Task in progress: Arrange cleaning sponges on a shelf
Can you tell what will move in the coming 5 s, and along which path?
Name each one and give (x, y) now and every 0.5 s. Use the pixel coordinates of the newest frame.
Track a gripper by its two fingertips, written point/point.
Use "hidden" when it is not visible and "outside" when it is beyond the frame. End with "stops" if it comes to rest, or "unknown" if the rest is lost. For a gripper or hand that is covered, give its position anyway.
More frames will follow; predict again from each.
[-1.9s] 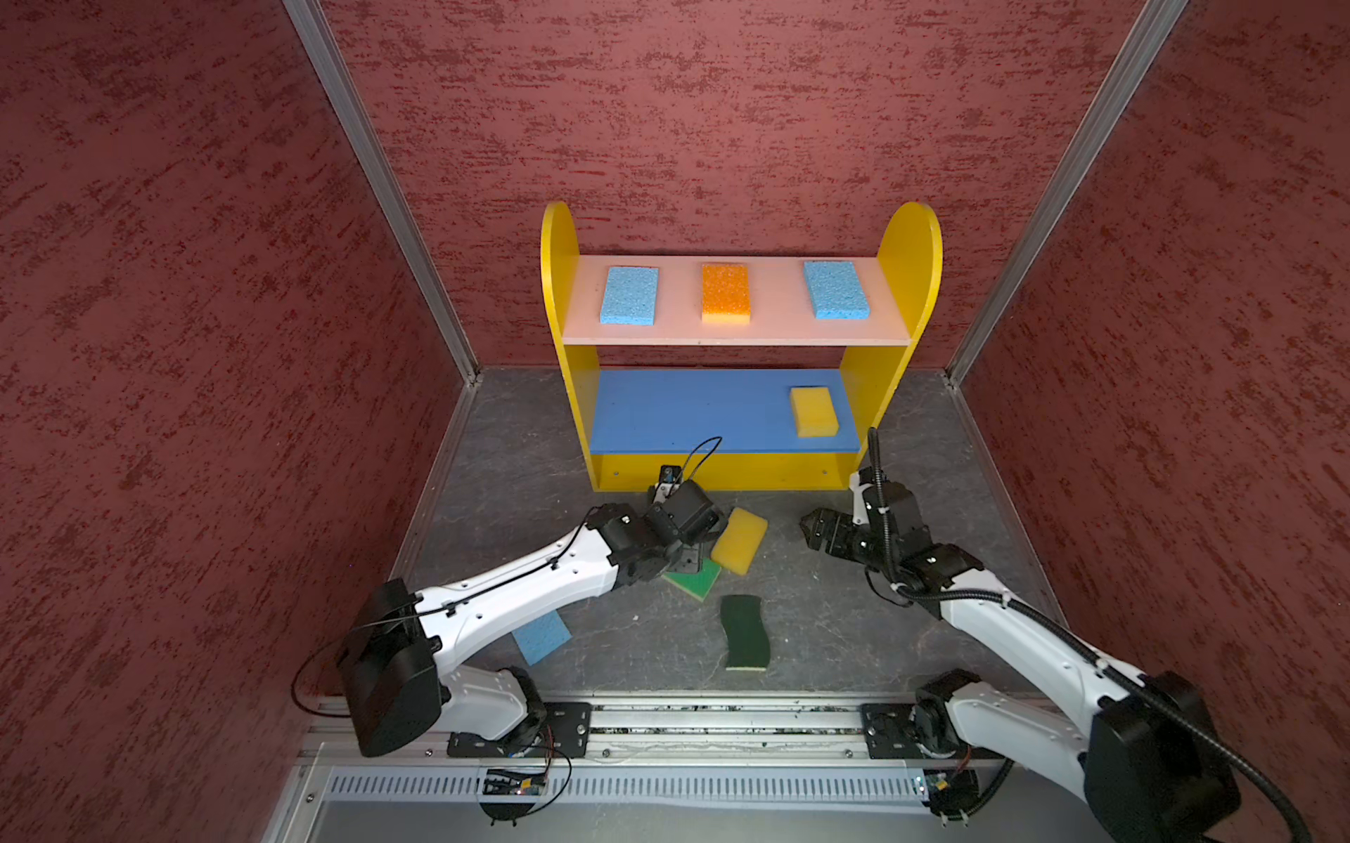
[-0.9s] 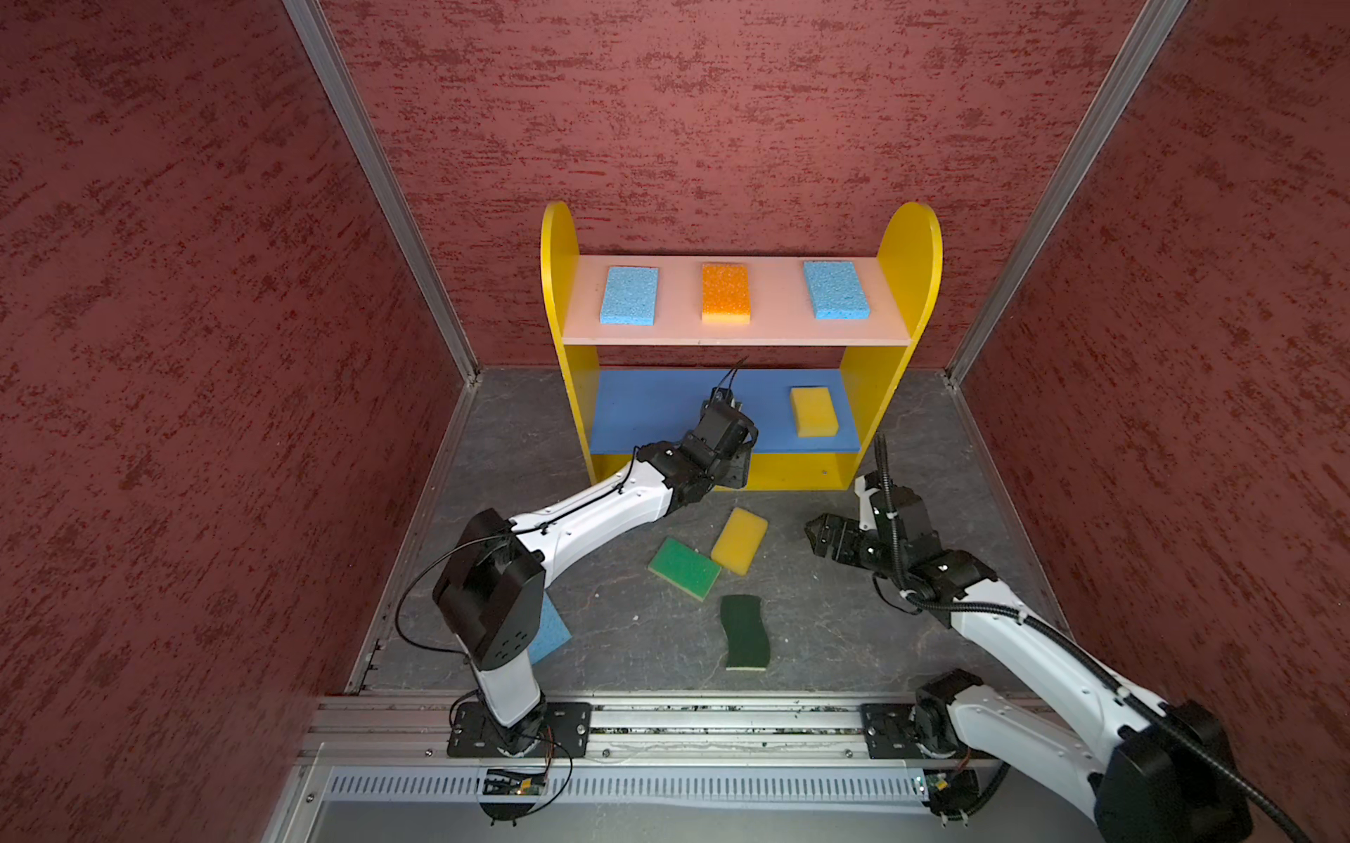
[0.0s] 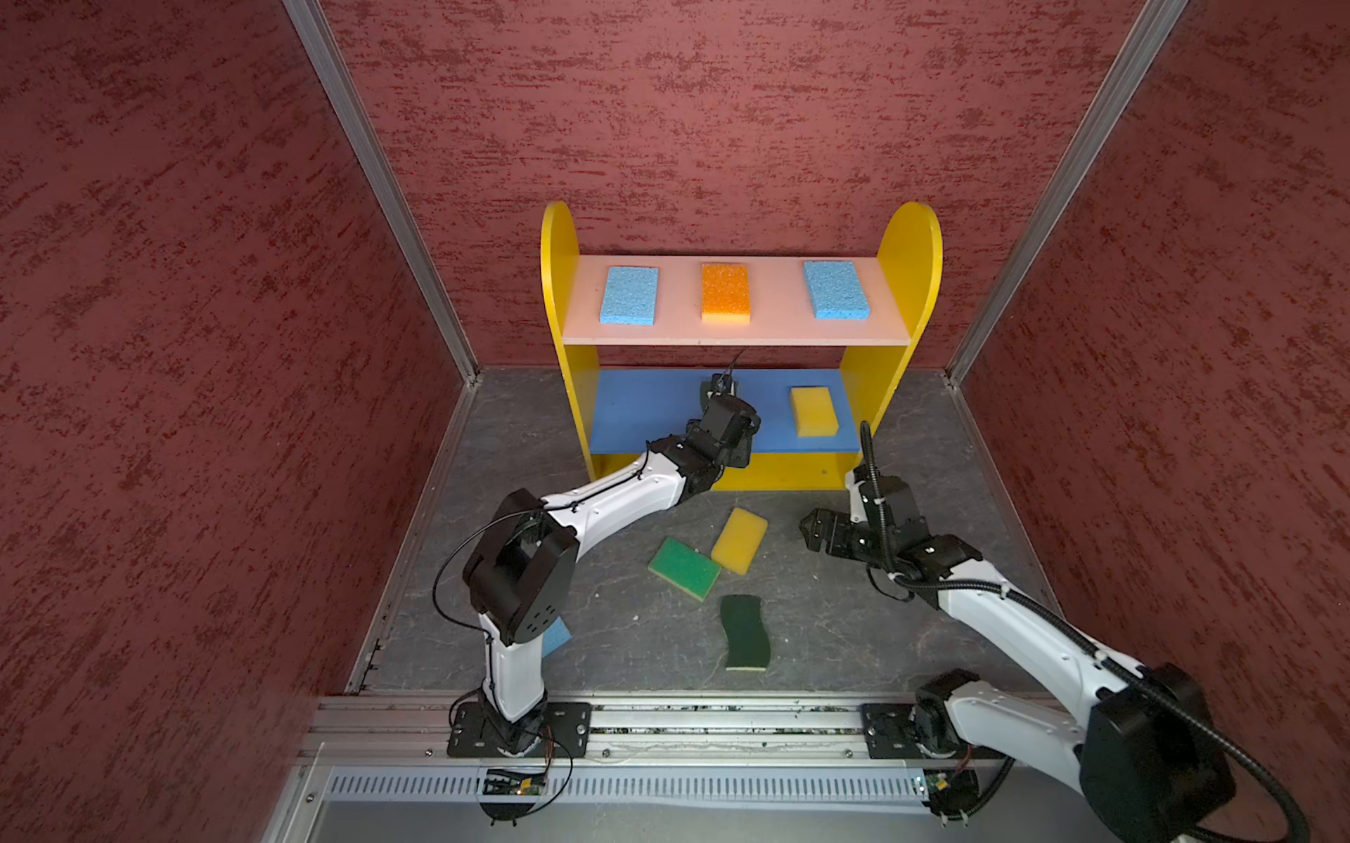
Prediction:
robot's left gripper: (709, 428)/(742, 431) (712, 420)/(745, 423) (710, 421)/(745, 425) (710, 419)/(749, 422) (713, 424)/(752, 426) (697, 417)/(741, 419) (693, 454)/(741, 465) (699, 499)/(747, 516) (703, 522)/(749, 542) (712, 543)/(757, 564) (709, 545)/(754, 564)

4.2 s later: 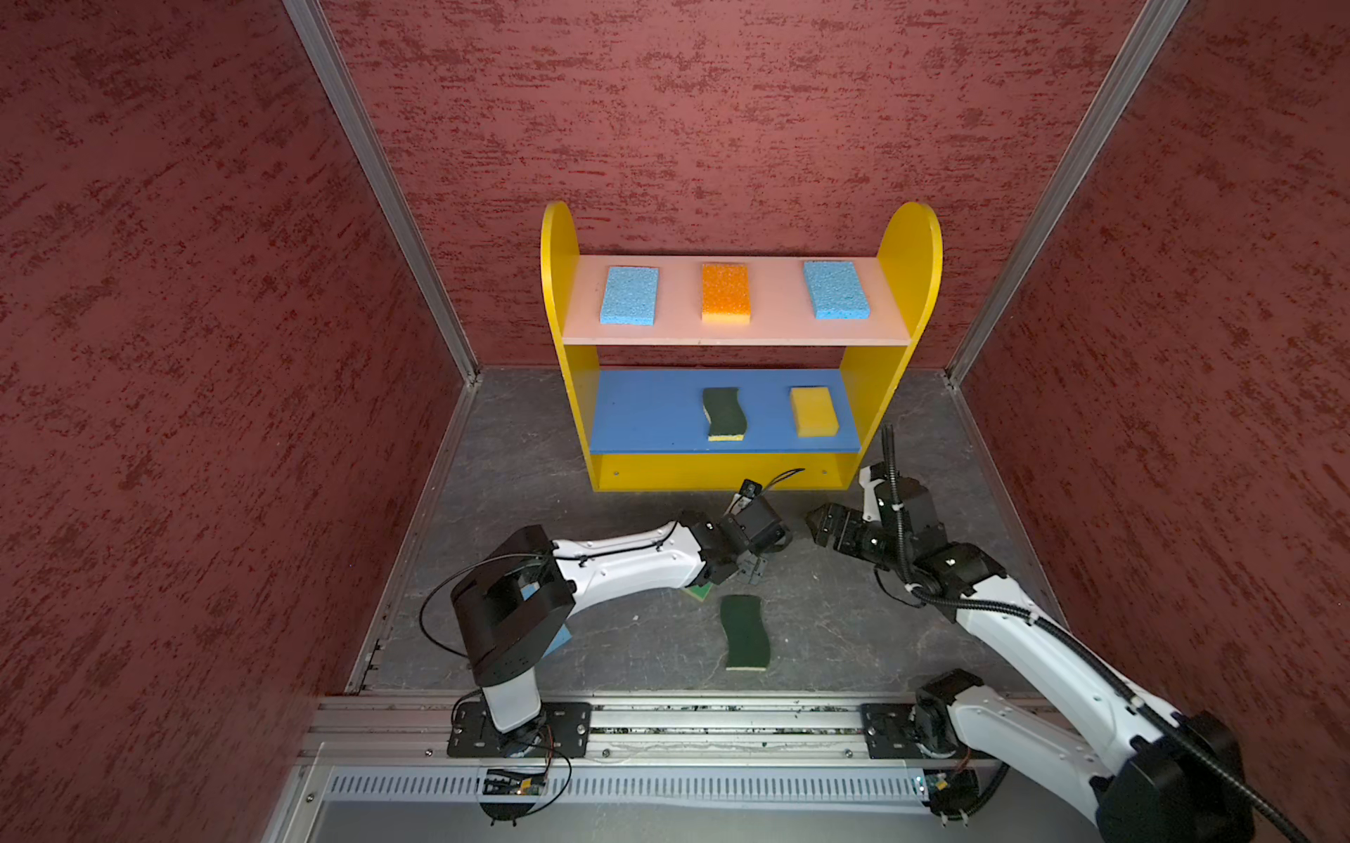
robot's left gripper: (708, 535)/(753, 556) (710, 541)/(756, 559) (710, 548)/(754, 567) (714, 547)/(756, 567) (715, 549)/(752, 566) (718, 549)/(748, 562) (720, 528)/(751, 540) (698, 509)/(733, 520) (650, 497)/(687, 502) (625, 469)/(662, 469) (625, 447)/(660, 447)

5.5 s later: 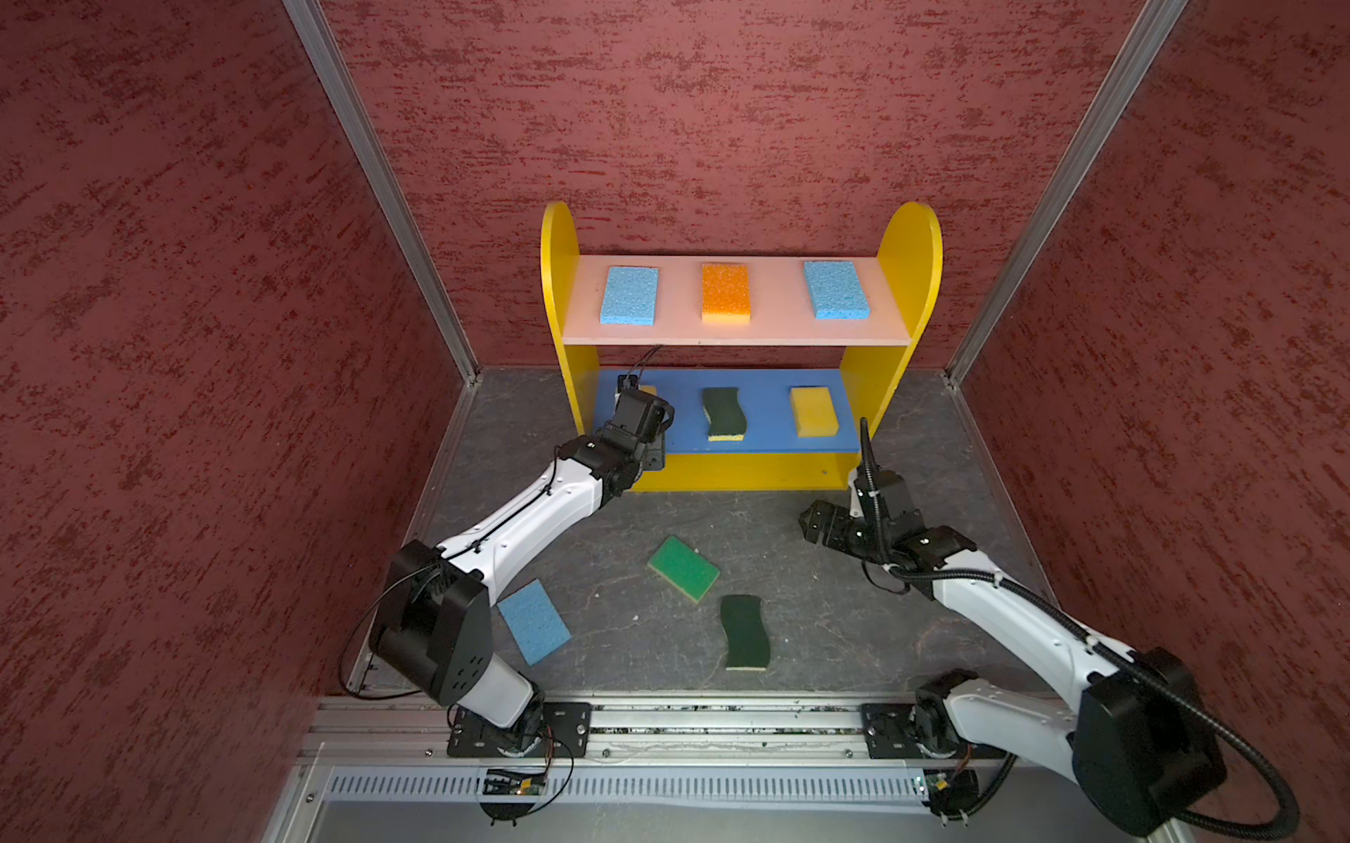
robot's left gripper: (618, 439)/(652, 438) (620, 430)/(653, 430) (620, 428)/(653, 428) (620, 428)/(656, 427) (616, 430)/(657, 429) (617, 426)/(660, 426) (608, 437)/(653, 436) (590, 465)/(637, 461) (578, 497)/(626, 493) (569, 519)/(618, 512) (567, 529)/(616, 521)
robot's right gripper: (801, 519)/(845, 534) (798, 516)/(842, 531) (796, 517)/(840, 532) (792, 512)/(836, 526) (792, 513)/(836, 526) (792, 513)/(836, 527) (793, 508)/(837, 522) (799, 521)/(839, 538) (784, 536)/(824, 552) (755, 574)/(800, 585) (734, 617)/(783, 623)

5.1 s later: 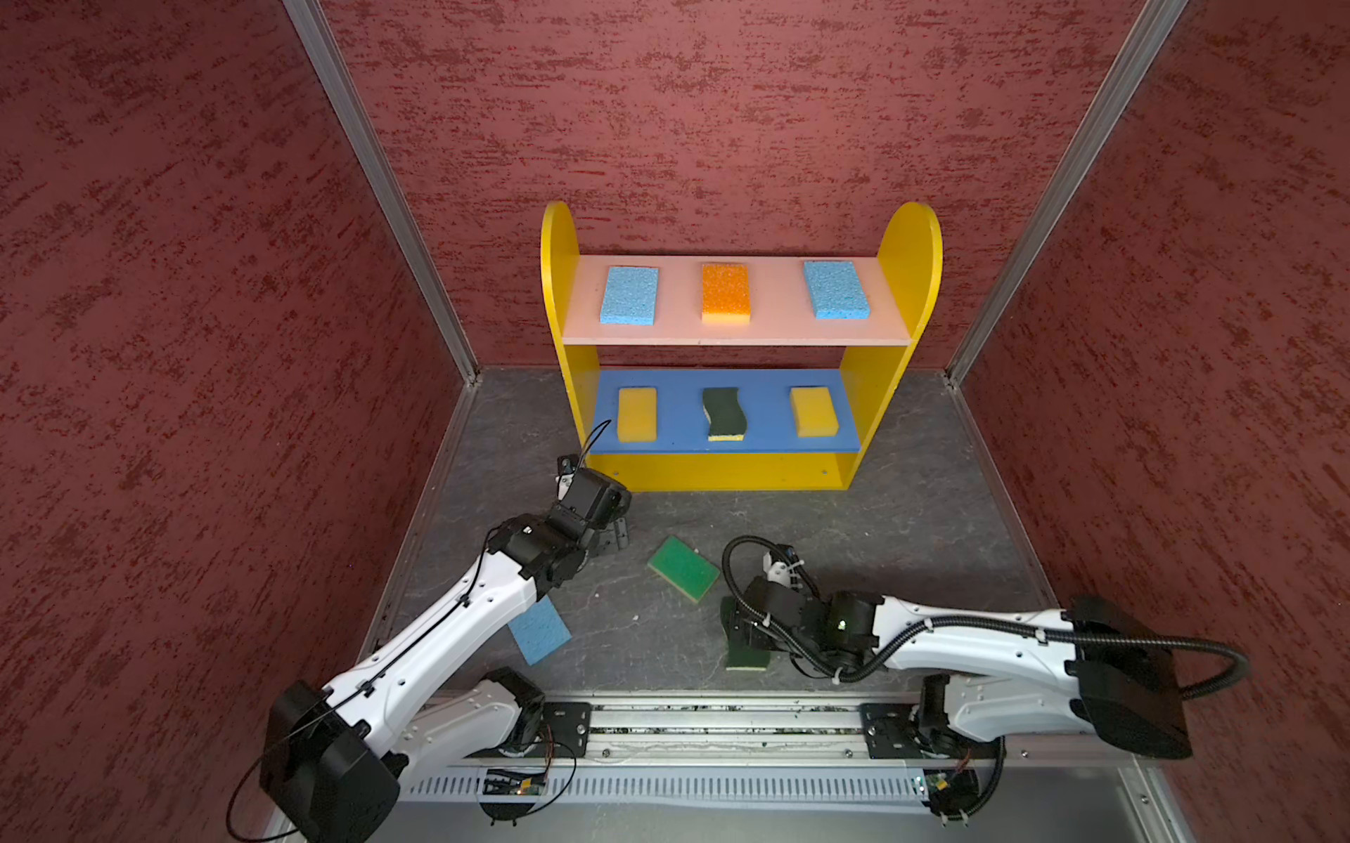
dark green wavy sponge: (745, 632) (745, 632) (745, 632) (745, 632) (743, 632) (741, 630) (754, 625) (777, 612) (785, 603) (770, 604) (755, 601)
robot's right gripper: (728, 619)/(778, 624) (721, 635)/(774, 639) (715, 654)/(770, 655) (721, 654)/(772, 658) (727, 655)/(771, 657) (726, 658)/(770, 657) (738, 652)/(779, 652) (782, 606)/(820, 610) (775, 614)/(813, 612) (765, 630)/(804, 625) (750, 628)/(792, 621)

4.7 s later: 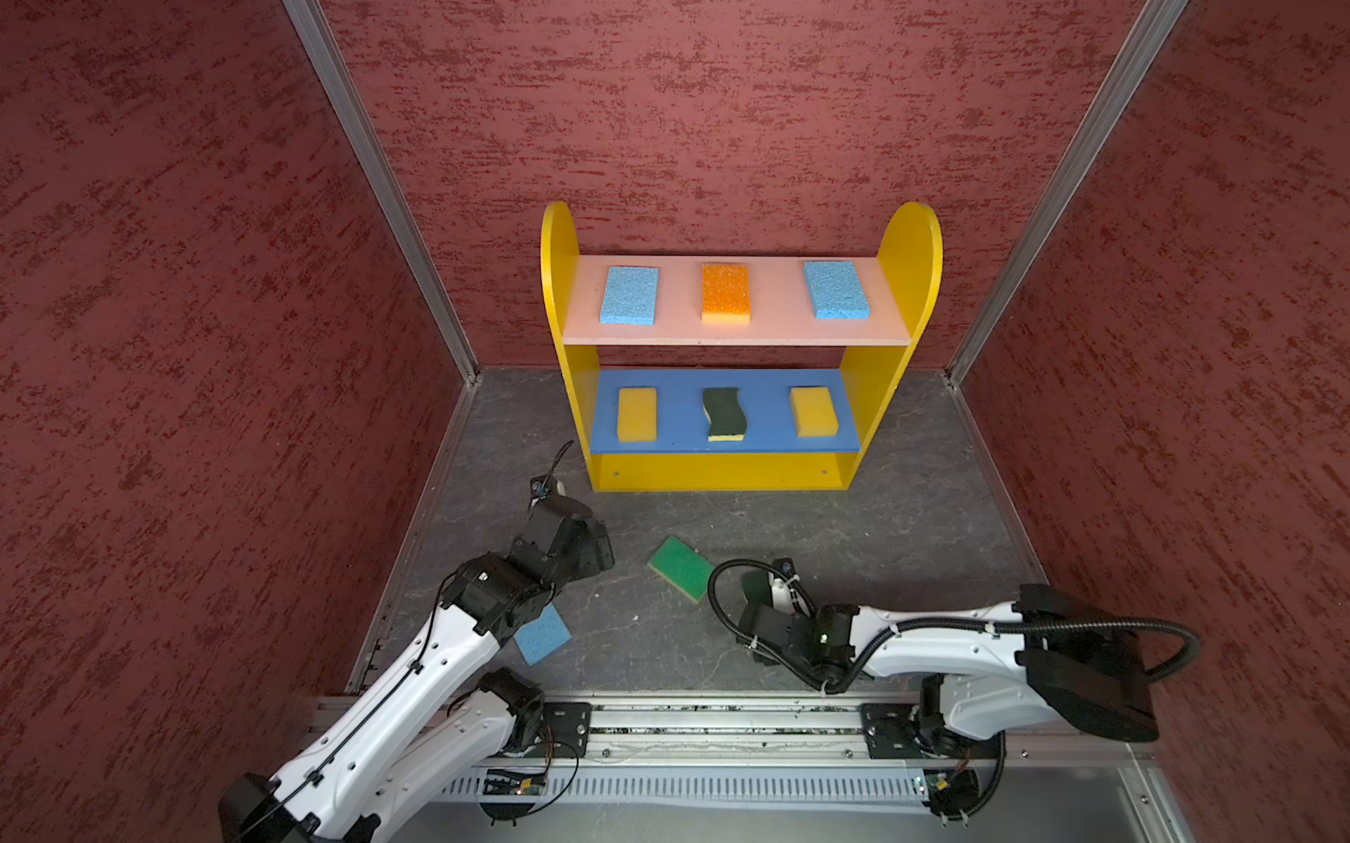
dark green wavy sponge: (764, 605) (749, 599) (759, 592) (803, 548) (812, 516) (813, 501) (811, 490) (809, 480) (806, 475) stops
robot's right gripper: (757, 630)/(799, 625) (743, 625)/(782, 618) (758, 619)/(787, 617) (803, 569)/(831, 575) (810, 541)/(837, 545) (799, 507)/(825, 511) (801, 490)/(827, 495) (801, 480)/(825, 484) (794, 469)/(819, 473) stops

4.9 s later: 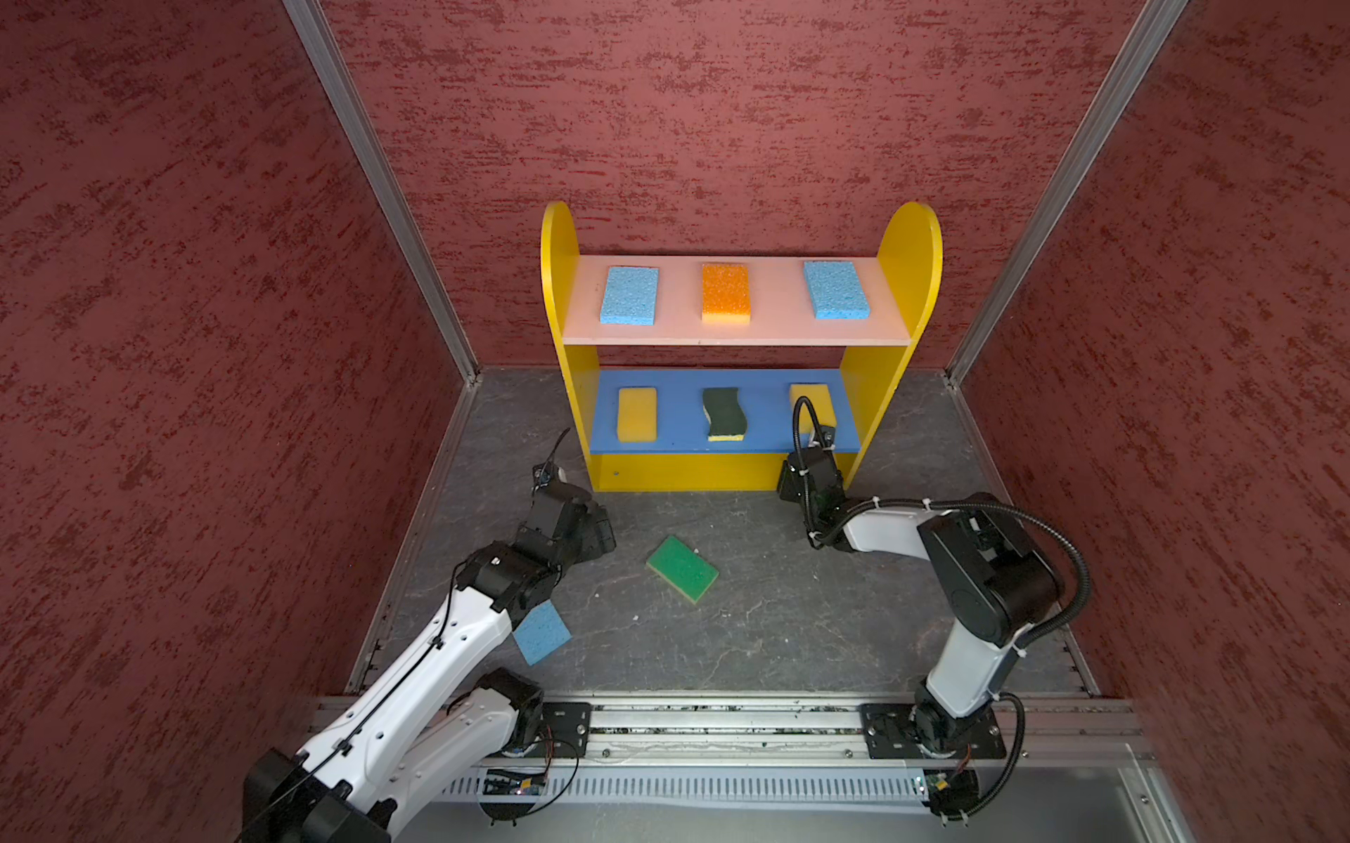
robot's right gripper: (790, 466)/(820, 473) (789, 466)/(822, 473) (789, 465)/(823, 473) (798, 479)/(834, 485) (802, 492)/(840, 497) (812, 531)/(832, 536) (810, 535)/(811, 535) (810, 532)/(811, 532) (804, 539)/(805, 539) (804, 533)/(804, 533) (802, 520)/(803, 520)

